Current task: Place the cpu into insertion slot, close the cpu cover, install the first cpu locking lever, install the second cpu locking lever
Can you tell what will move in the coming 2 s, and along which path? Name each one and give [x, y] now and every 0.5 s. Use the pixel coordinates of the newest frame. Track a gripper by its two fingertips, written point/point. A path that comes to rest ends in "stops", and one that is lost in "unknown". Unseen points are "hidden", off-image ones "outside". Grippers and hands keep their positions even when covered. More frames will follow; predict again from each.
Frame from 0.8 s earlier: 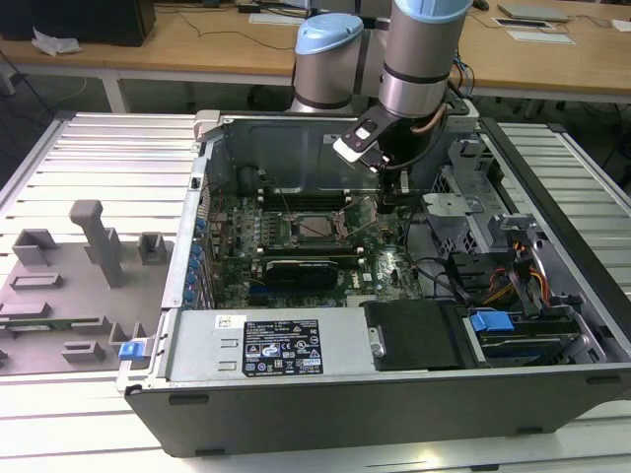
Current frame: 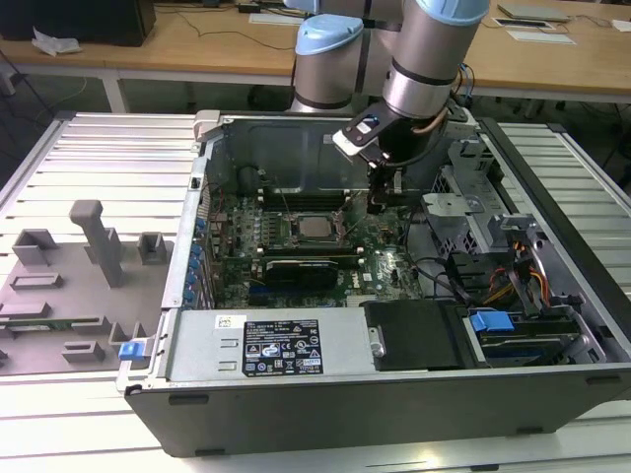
metal CPU socket cover: [352, 214] [343, 212] [334, 212] [326, 216] [317, 225]
gripper: [372, 212]/[372, 212] [364, 212]/[363, 212] [351, 212]/[351, 212] stops

